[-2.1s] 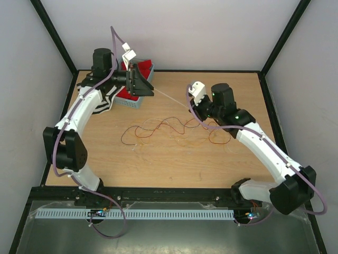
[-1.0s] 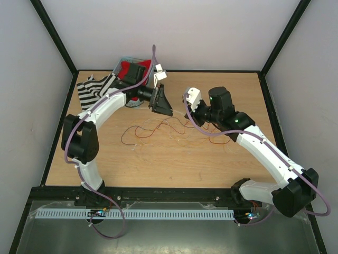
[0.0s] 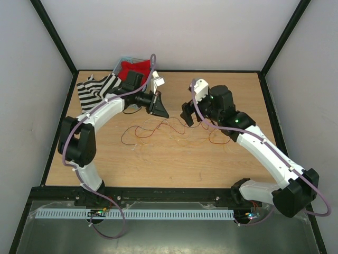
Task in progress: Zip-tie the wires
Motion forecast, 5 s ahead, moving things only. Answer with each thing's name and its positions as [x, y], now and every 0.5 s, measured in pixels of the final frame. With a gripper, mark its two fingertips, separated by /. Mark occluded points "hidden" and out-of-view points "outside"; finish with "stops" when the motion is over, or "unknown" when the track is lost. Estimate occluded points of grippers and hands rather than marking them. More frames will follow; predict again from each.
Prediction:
white zip tie: [161, 115] [159, 122] [157, 121] [157, 121] [161, 121] [169, 119] [175, 122] [164, 138] [165, 136] stops
robot's left gripper: [169, 116]/[169, 116] [169, 120]/[170, 121] [171, 119]/[171, 119] [172, 118]/[172, 118] [174, 118]/[174, 119] [176, 119]/[177, 121] [158, 106]/[166, 114] [163, 106]/[166, 110] [167, 110]/[169, 113] [168, 113]/[168, 114] [166, 109]/[166, 109]
robot's right gripper: [181, 115]/[195, 103] [176, 110]/[189, 112] [175, 105]/[185, 110] [173, 107]/[181, 111] [173, 109]/[175, 110] [173, 109]/[173, 109] [174, 110]/[174, 110] [160, 127]/[160, 127] [160, 125]/[160, 125] [160, 124]/[160, 124] [161, 127]/[161, 125]

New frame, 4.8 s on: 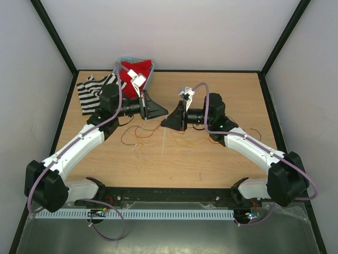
white zip tie: [165, 134] [164, 133] [164, 132] [164, 131] [164, 131] [164, 130] [164, 127] [163, 114] [163, 101] [163, 98] [163, 101]
robot's left gripper: [168, 111]/[168, 111] [165, 107]/[165, 107] [165, 105]/[166, 106] [161, 109]/[165, 112] [164, 110]/[166, 112] [168, 114]/[169, 115] [168, 116]/[169, 116] [168, 115]/[168, 115] [162, 87]/[162, 87] [168, 74]/[168, 74] [168, 88]/[168, 88]
robot's right gripper: [160, 124]/[161, 123] [161, 130]/[162, 127] [161, 128]/[161, 128] [162, 128]/[162, 128] [161, 128]/[161, 128] [161, 127]/[161, 127] [162, 125]/[162, 125] [162, 125]/[162, 125] [169, 127]/[177, 115] [177, 133]/[189, 120] [181, 134]/[193, 122]

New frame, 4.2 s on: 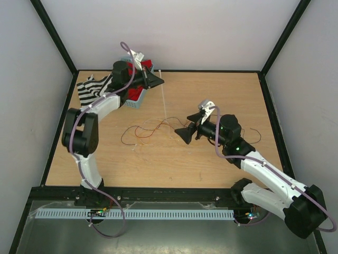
white zip tie: [163, 96] [163, 99] [164, 103] [164, 106] [164, 110] [164, 113] [164, 117] [164, 120] [165, 123] stops
robot's left gripper: [164, 81]/[164, 81] [169, 78]/[169, 78] [167, 100]/[168, 100] [169, 109]/[169, 109] [168, 112]/[168, 112] [168, 117]/[168, 117] [168, 118]/[168, 118] [168, 119]/[168, 119] [167, 119]/[167, 119] stops
robot's right gripper: [175, 130]/[186, 117] [179, 134]/[191, 121] [180, 136]/[192, 124] [169, 158]/[179, 148] [164, 158]/[175, 149] [159, 146]/[169, 137] [161, 144]/[170, 134] [169, 144]/[177, 129] [172, 137]/[177, 122] [169, 143]/[170, 128] [167, 138]/[167, 124]

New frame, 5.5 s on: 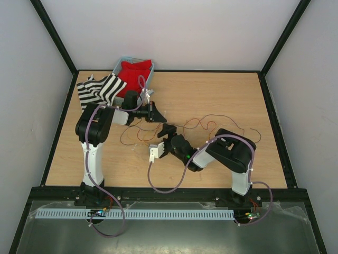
white zip tie: [164, 126] [165, 126] [165, 126] [165, 126] [165, 127] [166, 128] [166, 129] [167, 131] [168, 132] [168, 134] [169, 135]
robot's left gripper: [166, 120]/[166, 120] [166, 121]/[166, 121] [166, 121]/[166, 121] [167, 122]/[167, 122] [167, 121]/[167, 121] [166, 125]/[166, 125] [167, 124]/[167, 124] [165, 125]/[165, 126] [168, 126]/[168, 126] [168, 129]/[168, 129] [168, 130]/[168, 130]
robot's right gripper: [163, 138]/[163, 125] [159, 143]/[159, 131] [159, 143]/[158, 138] [157, 141]/[157, 141] [159, 134]/[159, 134] [164, 133]/[164, 133] [166, 140]/[166, 140] [168, 143]/[168, 143] [167, 144]/[167, 144] [168, 145]/[168, 145] [168, 146]/[168, 146]

